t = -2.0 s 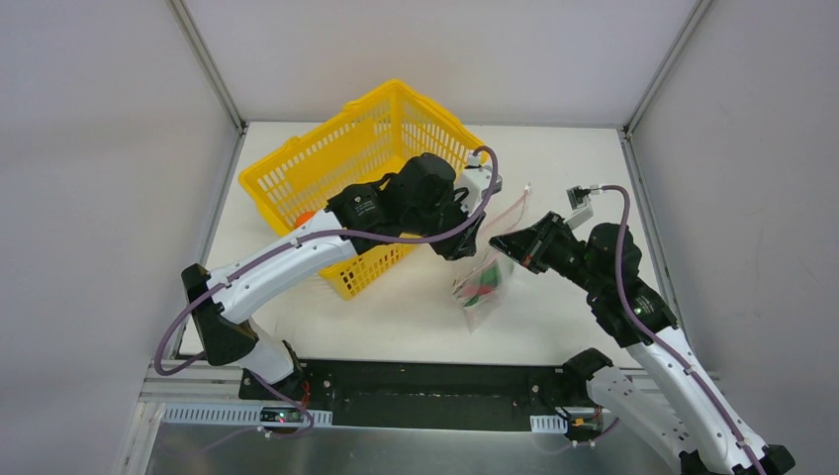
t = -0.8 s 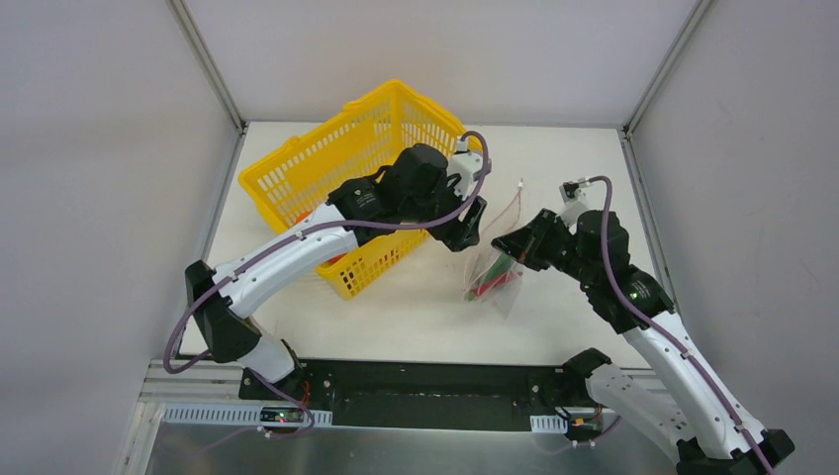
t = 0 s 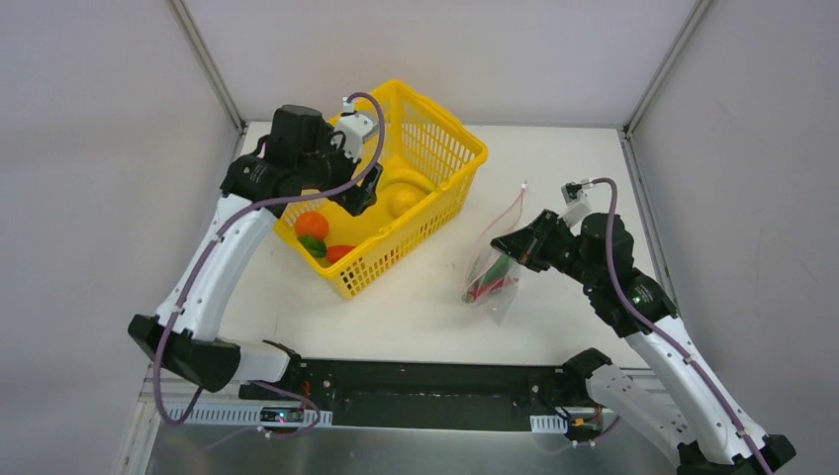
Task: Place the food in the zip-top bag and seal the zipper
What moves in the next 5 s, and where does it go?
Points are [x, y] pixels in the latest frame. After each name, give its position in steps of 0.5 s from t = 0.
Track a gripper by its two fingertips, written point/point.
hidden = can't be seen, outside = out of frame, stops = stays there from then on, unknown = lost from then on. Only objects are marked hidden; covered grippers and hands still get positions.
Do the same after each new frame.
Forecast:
orange: [311, 226] [311, 226] [311, 224] [309, 223] [307, 222] [309, 222] [308, 217] [311, 217] [355, 211] [371, 209] [367, 209]
robot's left gripper: [346, 172]/[378, 198] [318, 200]/[356, 201] [289, 215]/[325, 203] [298, 227]/[327, 214] [300, 233]/[327, 220] [288, 218]/[320, 204] [297, 220]/[316, 210] [307, 217]/[318, 212] [356, 210]/[368, 207] [349, 206]/[382, 201] [350, 209]/[381, 205]

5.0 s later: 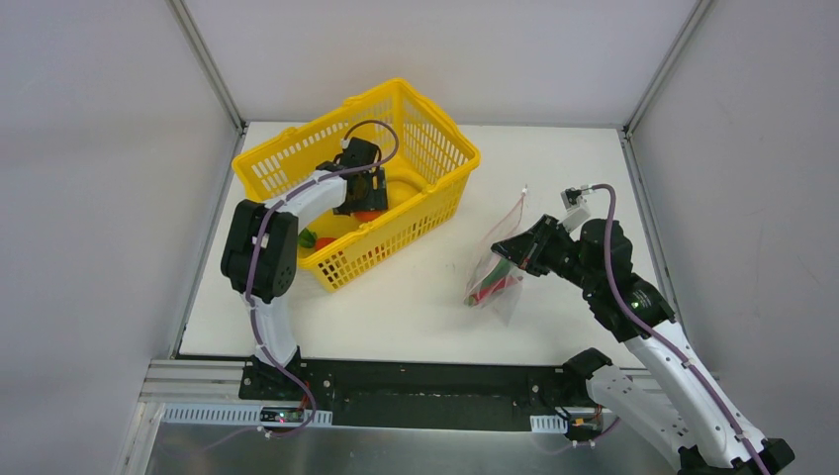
orange: [367, 209] [370, 198] [377, 188] [380, 189] [381, 189] [383, 184] [383, 185] [375, 196] [364, 209] stops
yellow lemon: [399, 197] [399, 197] [400, 198] [400, 199] [400, 199] [400, 199] [401, 196] [402, 193] [402, 192] hidden [389, 155]
robot's left gripper: [351, 210]/[379, 208] [358, 211]/[367, 211] [339, 197]/[373, 196] [350, 189]/[383, 183] [354, 190]/[384, 183] [359, 202]/[388, 198] [352, 207]/[382, 205] [363, 182]/[396, 177] [383, 206]/[415, 202] [386, 213]/[411, 209] [378, 171]/[406, 168]

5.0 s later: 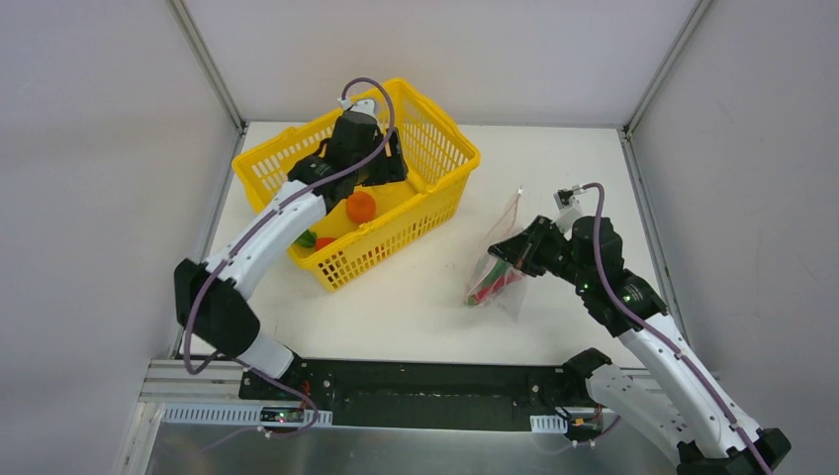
yellow lemon: [389, 155] [421, 194] [482, 232] [482, 232] [482, 228] [463, 231] [460, 247] [452, 262] [448, 262] [443, 262] hidden
robot's left gripper: [378, 172]/[406, 168] [421, 198]/[450, 208] [482, 235]/[504, 254] [476, 232]/[501, 249] [468, 227]/[496, 241] [452, 224]/[481, 238] [457, 244]/[483, 261] [442, 248]/[469, 265] [453, 254]/[480, 270] [421, 245]/[450, 258] [404, 238]/[434, 251]

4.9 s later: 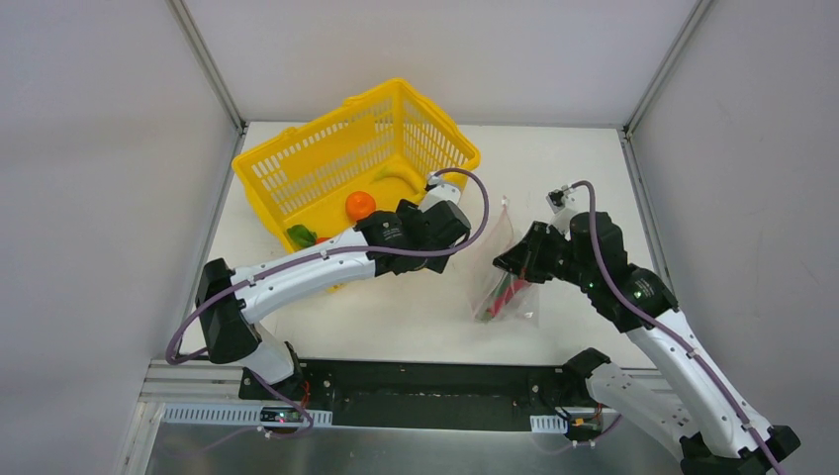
yellow lemon: hidden hidden [501, 249] [508, 260] [489, 253] [482, 241] [479, 249] [480, 247] [492, 260] [510, 268] [516, 273]
robot's left gripper: [405, 239]/[435, 252] [424, 229]/[455, 242] [497, 245]/[518, 258] [503, 253]/[522, 266] [477, 249]/[502, 260] [474, 239]/[502, 252] [471, 238]/[506, 254] [468, 232]/[504, 253] [490, 250]/[505, 261] [490, 252]/[510, 268] [455, 226]/[486, 247]
robot's right gripper: [496, 260]/[496, 260] [509, 257]/[509, 257] [506, 257]/[506, 257] [514, 254]/[514, 254] [507, 254]/[507, 254] [502, 251]/[502, 251] [504, 246]/[504, 246] stops

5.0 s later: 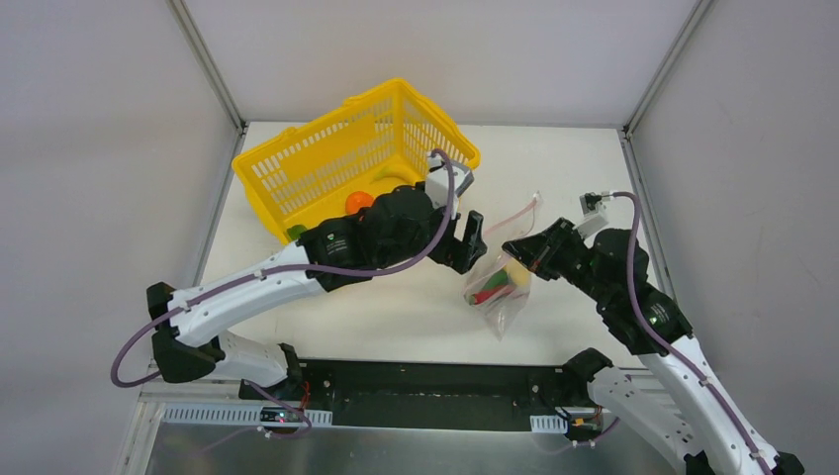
orange: [361, 206] [361, 206] hidden hidden [361, 206] [361, 206] [361, 206] [361, 207] [360, 207] [374, 198] [413, 214]
robot's left gripper: [455, 227]/[487, 248] [465, 245]/[472, 249] [450, 222]/[451, 222] [446, 205]/[469, 214] [419, 187]/[457, 204] [330, 160]/[371, 160] [342, 197]/[376, 190] [343, 203]/[375, 193] [348, 207]/[374, 200] [355, 180]/[386, 174] [402, 202]/[433, 207]
robot's right gripper: [504, 244]/[504, 244] [501, 249]/[501, 249] [532, 255]/[532, 255] [514, 249]/[514, 249] [506, 240]/[506, 240] [499, 240]/[499, 240] [499, 244]/[499, 245] stops

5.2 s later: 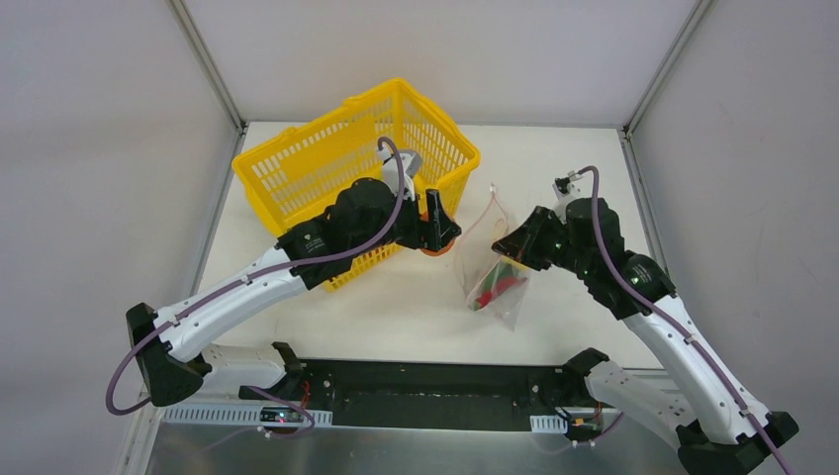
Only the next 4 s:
orange: [437, 235] [474, 232] [469, 248] [467, 251] [467, 255] [484, 264] [508, 269] stops
robot's left gripper: [431, 220]/[459, 227] [474, 221]/[496, 229] [468, 236]/[492, 246] [468, 236]/[494, 248] [470, 235]/[499, 248] [461, 230]/[499, 247] [414, 209]/[454, 224] [332, 166]/[376, 162] [369, 170]/[403, 156]

